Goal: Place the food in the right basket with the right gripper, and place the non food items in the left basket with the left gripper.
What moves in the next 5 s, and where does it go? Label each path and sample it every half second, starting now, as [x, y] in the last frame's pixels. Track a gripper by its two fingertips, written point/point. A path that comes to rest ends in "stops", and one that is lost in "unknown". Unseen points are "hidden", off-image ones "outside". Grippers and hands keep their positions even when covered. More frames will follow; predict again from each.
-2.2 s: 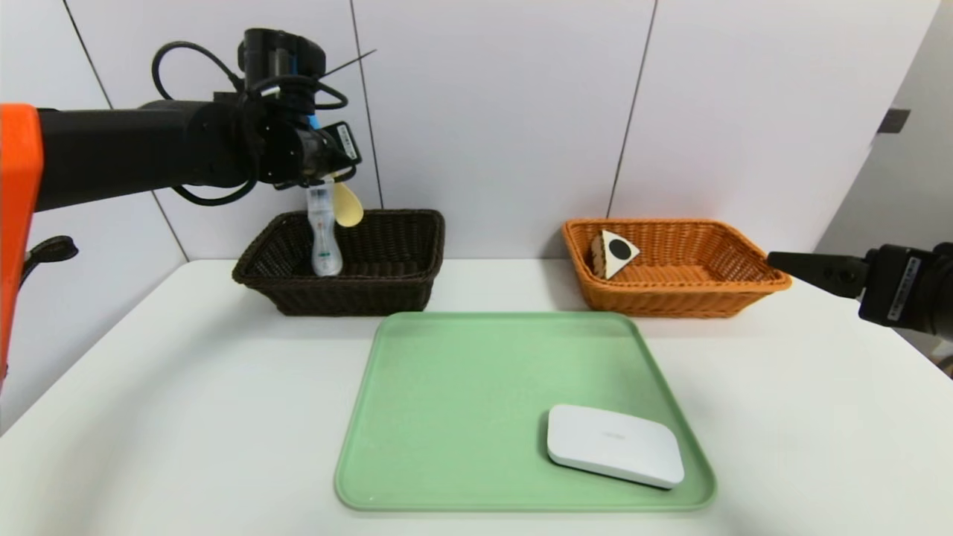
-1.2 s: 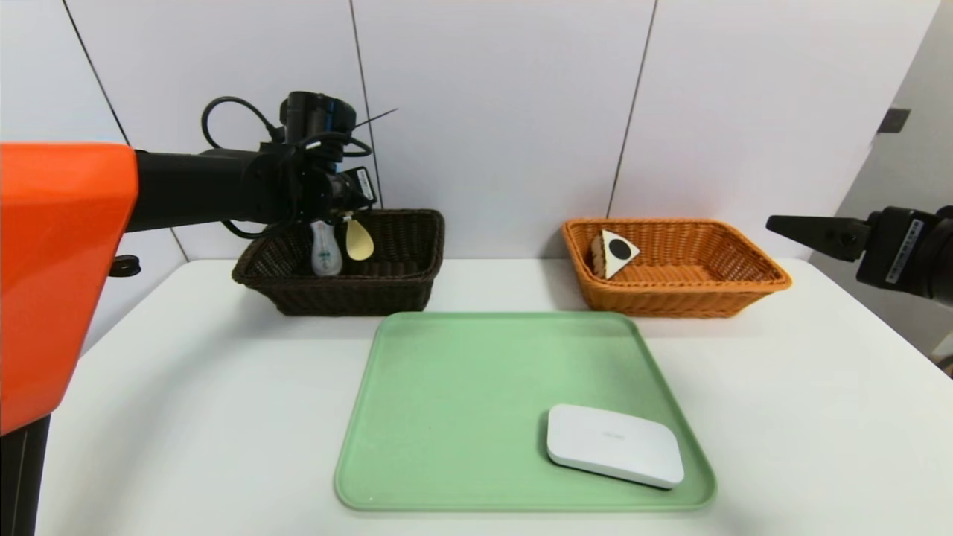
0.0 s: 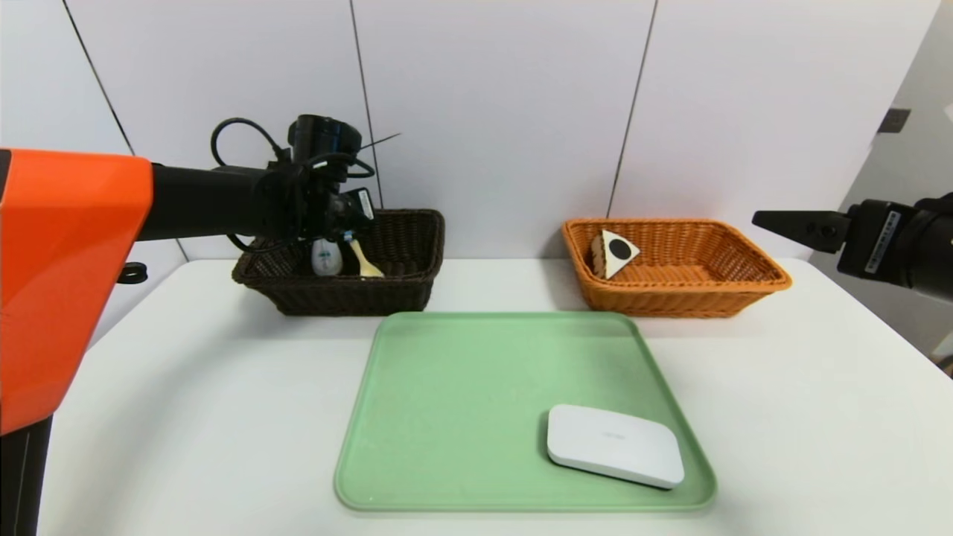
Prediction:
yellow spoon with blue handle: [354, 246] [356, 270] [356, 270] [356, 270] hidden hidden hidden hidden hidden [356, 270] [356, 270]
robot's left gripper: [332, 221]/[359, 213] [309, 208]/[358, 196] [332, 165]/[395, 153] [383, 186]/[436, 202] [429, 235]/[467, 289] [476, 323]/[501, 415] [537, 345]/[559, 432] [562, 373]/[585, 454] [585, 395]/[609, 478] [594, 401]/[620, 482] [600, 404]/[626, 484]
robot's right gripper: [769, 212]/[853, 228] [769, 210]/[854, 225] [766, 209]/[850, 225] [768, 206]/[851, 223] [767, 190]/[848, 208] [737, 203]/[815, 221] [751, 201]/[835, 221] [756, 198]/[839, 220] stops

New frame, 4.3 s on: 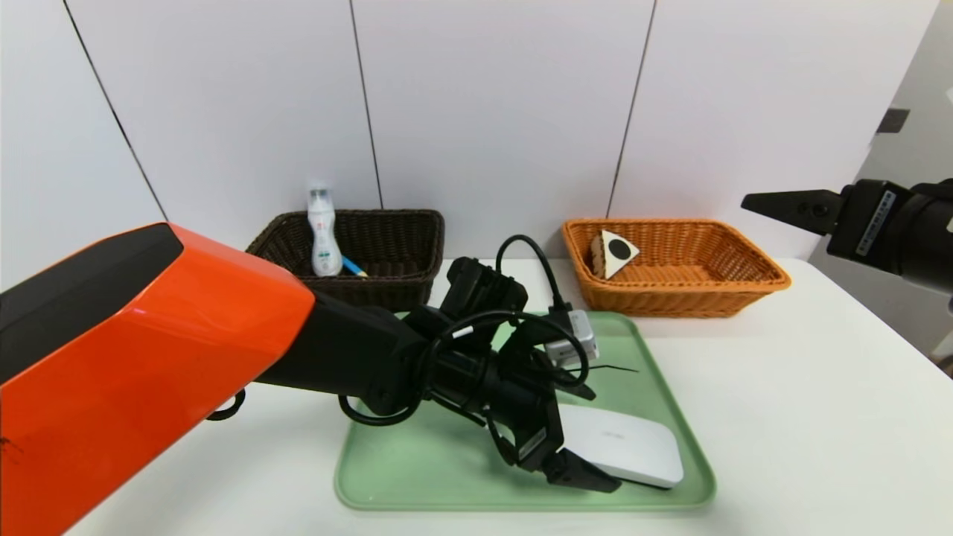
flat white rectangular case: [614, 445] [614, 445] [614, 445] [614, 445] [614, 445] [614, 443] [614, 440] [615, 434] [620, 398] [553, 314] [474, 223]
robot's left gripper: [592, 398]/[618, 478] [597, 406]/[623, 487] [605, 409]/[633, 491] [609, 408]/[636, 489] [611, 412]/[638, 493] [610, 407]/[637, 487] [611, 412]/[634, 477] [614, 417]/[631, 467] [618, 385]/[640, 433] [621, 227]/[659, 259] [471, 158]/[509, 170]

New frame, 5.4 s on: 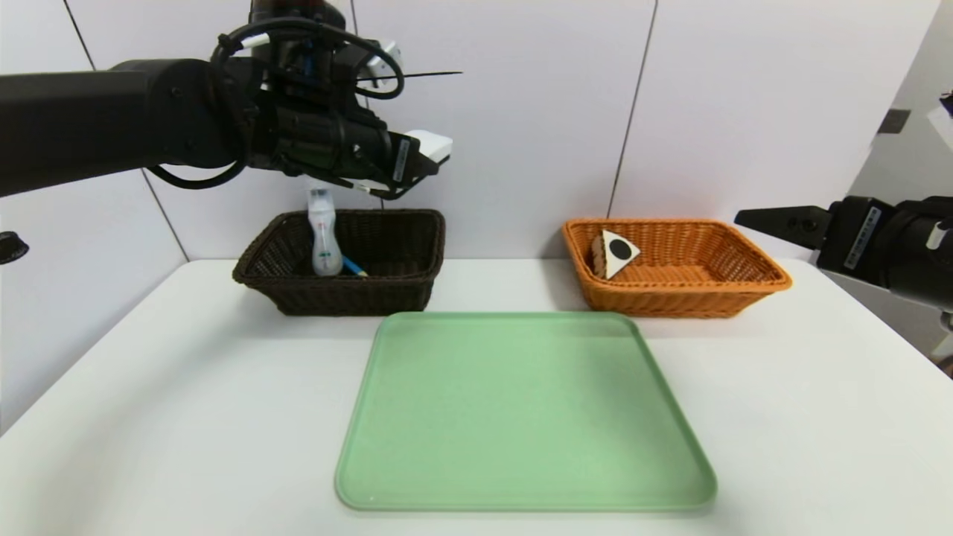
flat white rectangular case: [411, 150] [379, 177] [368, 197] [370, 207] [372, 218] [375, 227] [377, 232] [378, 241] [377, 258] [376, 266] [376, 266]
robot's left gripper: [398, 158]/[436, 168] [359, 184]/[395, 192] [352, 205]/[387, 213] [357, 229]/[390, 236] [361, 236]/[393, 243] [362, 233]/[393, 240] [362, 238]/[393, 245] [363, 244]/[393, 250] [362, 248]/[393, 254] [357, 245]/[398, 254] [339, 196]/[390, 205]
robot's right gripper: [752, 212]/[832, 238] [753, 221]/[835, 247] [753, 222]/[835, 248] [754, 224]/[836, 250] [758, 223]/[840, 250] [756, 230]/[839, 256] [755, 231]/[837, 257] [753, 231]/[835, 257] [752, 229]/[834, 255] stops

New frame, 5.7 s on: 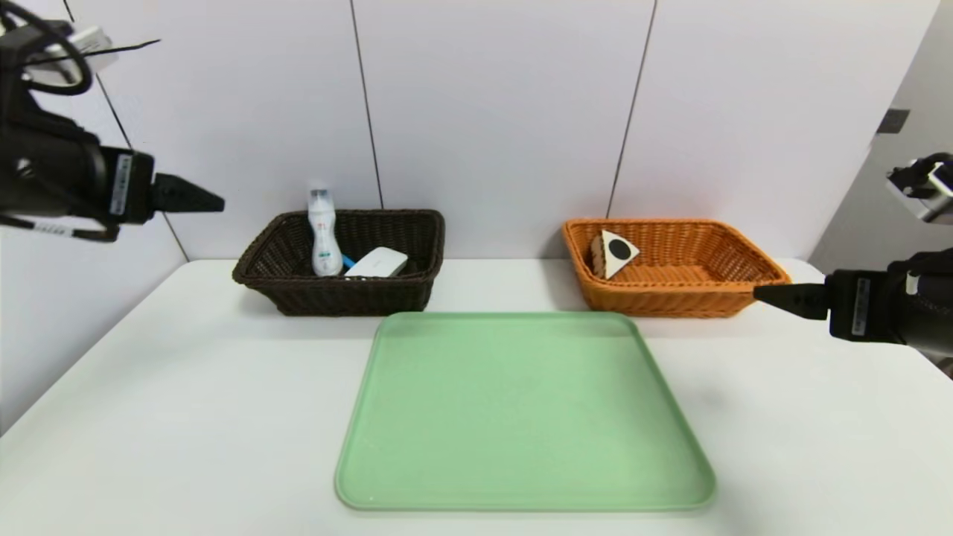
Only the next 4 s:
robot's left gripper: [129, 195]/[217, 206] outside/[93, 393] outside outside outside outside outside outside outside
robot's right gripper: [768, 287]/[861, 291] [799, 351]/[895, 349] [906, 400]/outside outside outside outside outside stops

